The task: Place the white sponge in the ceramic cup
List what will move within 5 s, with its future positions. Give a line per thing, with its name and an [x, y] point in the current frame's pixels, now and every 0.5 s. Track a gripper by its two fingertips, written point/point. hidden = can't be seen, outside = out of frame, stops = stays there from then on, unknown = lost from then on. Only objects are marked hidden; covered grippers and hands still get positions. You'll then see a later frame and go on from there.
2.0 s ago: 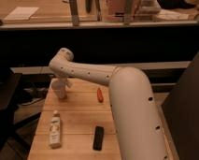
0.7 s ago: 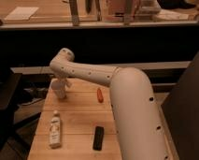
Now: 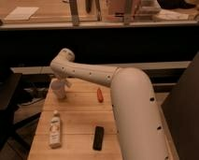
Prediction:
white sponge: [65, 82] [65, 82] [65, 82] [65, 82] [64, 82] [64, 82] [64, 82] [64, 82] [65, 83] [65, 83] [71, 90]
robot's right gripper: [63, 81]/[60, 83] [62, 82]/[60, 83] [62, 82]/[60, 83] [62, 82]/[59, 83] [62, 82]/[59, 83] [62, 82]/[58, 84] [64, 81]/[56, 85] [64, 81]/[56, 86] [64, 81]/[56, 86] [66, 80]/[54, 87] [65, 80]/[55, 87]

